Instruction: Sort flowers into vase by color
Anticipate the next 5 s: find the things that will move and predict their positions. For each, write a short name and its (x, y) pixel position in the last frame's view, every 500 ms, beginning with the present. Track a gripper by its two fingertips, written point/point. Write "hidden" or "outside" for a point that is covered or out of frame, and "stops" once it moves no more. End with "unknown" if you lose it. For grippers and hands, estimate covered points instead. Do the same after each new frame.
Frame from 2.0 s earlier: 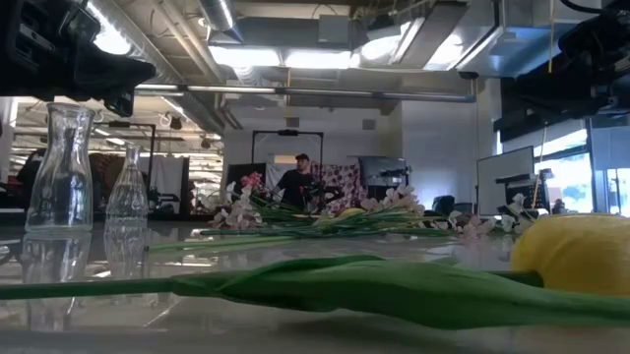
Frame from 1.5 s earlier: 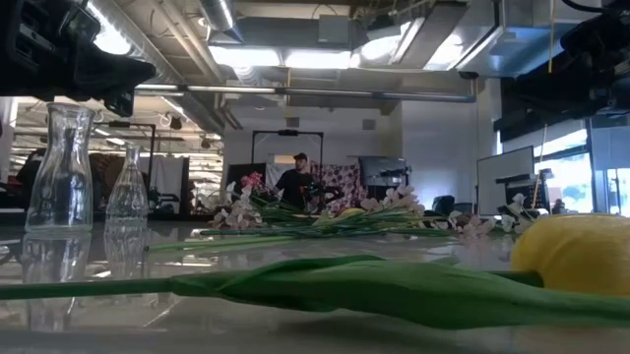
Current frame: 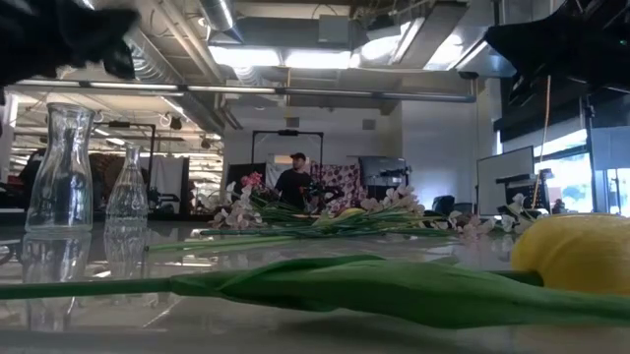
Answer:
robot's left gripper: (129, 1)/(129, 1) outside outside outside (272, 14)/(272, 14) (317, 39)/(317, 39) (327, 110)/(327, 110) (340, 138)/(340, 138) (346, 191)/(351, 189) (341, 213)/(350, 211) (336, 212)/(336, 212)
robot's right gripper: (479, 30)/(477, 33) (436, 51)/(435, 54) (394, 49)/(393, 52) (399, 45)/(398, 48) (399, 45)/(398, 47) (399, 47)/(398, 48) (397, 40)/(396, 41) (389, 69)/(389, 70) (387, 63)/(387, 70) stops

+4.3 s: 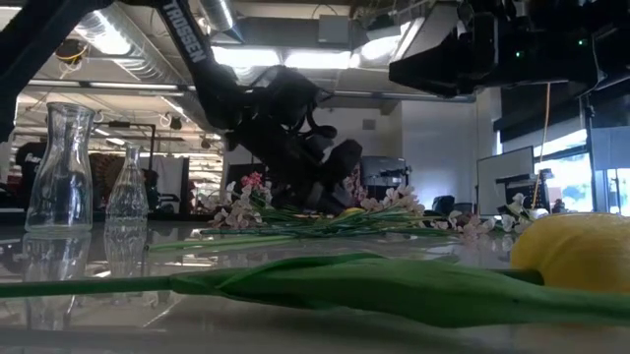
dark pink tulip: (300, 216) (300, 216) (300, 216) (302, 216) (303, 216) (297, 202) (234, 135) (171, 69) (139, 21) (148, 23) (151, 37)
robot's left gripper: (343, 207)/(353, 204) (338, 220)/(345, 219) (338, 138)/(339, 138) (321, 164)/(326, 162) (324, 222)/(335, 221) (315, 181)/(316, 181) (247, 13)/(247, 13) outside outside outside (162, 20)/(163, 20)
robot's right gripper: (385, 66)/(385, 74) (385, 65)/(385, 73) (385, 68)/(385, 76) (385, 67)/(385, 76) (385, 70)/(385, 79) (385, 71)/(385, 79) (385, 72)/(386, 80) (385, 70)/(385, 78) (381, 41)/(378, 55) (313, 64)/(316, 75) (311, 63)/(313, 74)

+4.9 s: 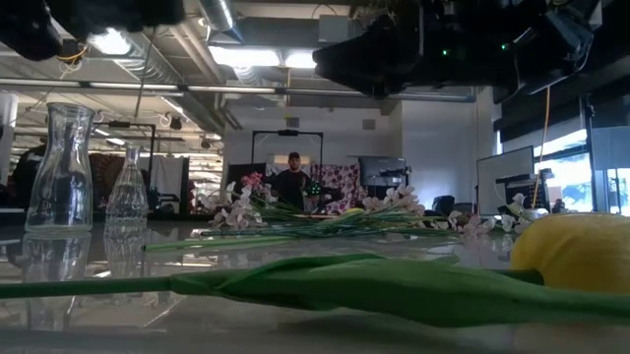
dark pink tulip: (151, 34) (151, 49) (155, 65) (156, 67) (154, 96) (149, 116) (146, 118) stops
robot's left gripper: (163, 13)/(164, 13) (157, 31)/(158, 31) (165, 48)/(166, 48) (164, 51)/(165, 51) (164, 81)/(166, 82) (153, 97)/(162, 100) (142, 81)/(157, 86) (165, 50)/(179, 48) outside outside outside
robot's right gripper: (310, 59)/(313, 70) (312, 76)/(314, 84) (312, 77)/(314, 85) (313, 84)/(315, 91) (314, 87)/(315, 94) (315, 93)/(316, 100) (312, 90)/(314, 98) (289, 96)/(295, 99) (315, 157)/(324, 155) (320, 198)/(325, 199) (319, 208)/(323, 206)

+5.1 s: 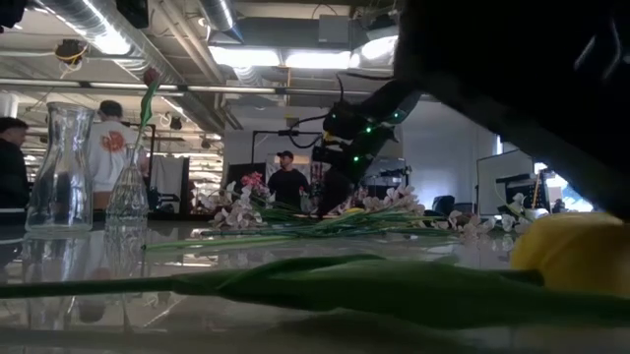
yellow tulip with green leaf: (418, 280) (406, 269) stops
pale pink blossom sprig: (246, 211) (246, 211) (238, 211) (238, 211) (238, 211) (282, 208) stops
robot's right gripper: (320, 210)/(324, 207) (354, 225)/(355, 224) (354, 209)/(353, 208) (353, 228)/(355, 226) (365, 227)/(365, 227) (398, 141)/(398, 141) (395, 63)/(395, 63) (379, 130)/(380, 130) (393, 222)/(396, 220) (382, 206)/(386, 205) (377, 224)/(381, 223)

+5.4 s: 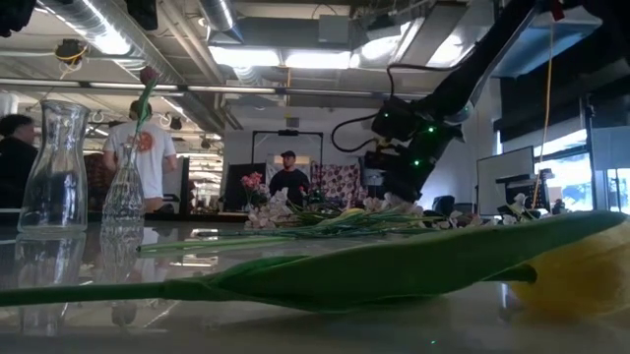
dark pink tulip: (379, 216) (354, 134) (330, 51) (306, 39) (282, 45) (270, 51) (274, 55) (258, 57) (213, 56) (167, 55) (139, 57)
robot's left gripper: outside outside outside outside outside outside outside outside (212, 19)/(213, 19) (154, 29)/(155, 29) (148, 38)/(150, 38)
robot's right gripper: (378, 225)/(379, 224) (351, 129)/(351, 129) outside outside outside outside outside outside outside outside outside

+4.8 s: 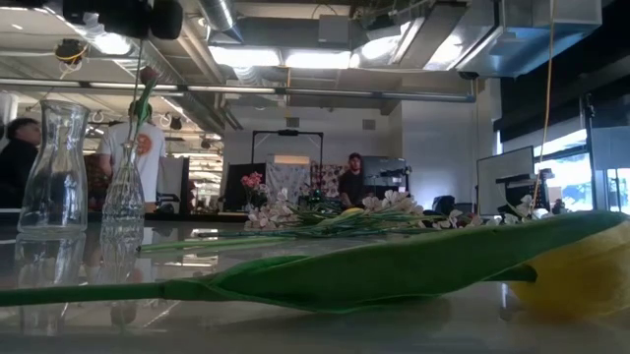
dark pink tulip: (140, 54) (134, 59) (126, 47) (128, 34) (135, 42) (145, 64) (137, 87) (132, 103) (134, 107) stops
robot's left gripper: (149, 36)/(150, 36) (141, 38)/(142, 38) (131, 24)/(132, 24) outside (170, 33)/(171, 33) (151, 51)/(152, 51) (139, 61)/(142, 61) (131, 88)/(144, 89) (130, 81)/(141, 77) (160, 49)/(164, 37) (194, 32)/(189, 16)
robot's right gripper: outside outside outside outside outside outside outside outside outside (419, 121)/(421, 116) (439, 167)/(454, 162)

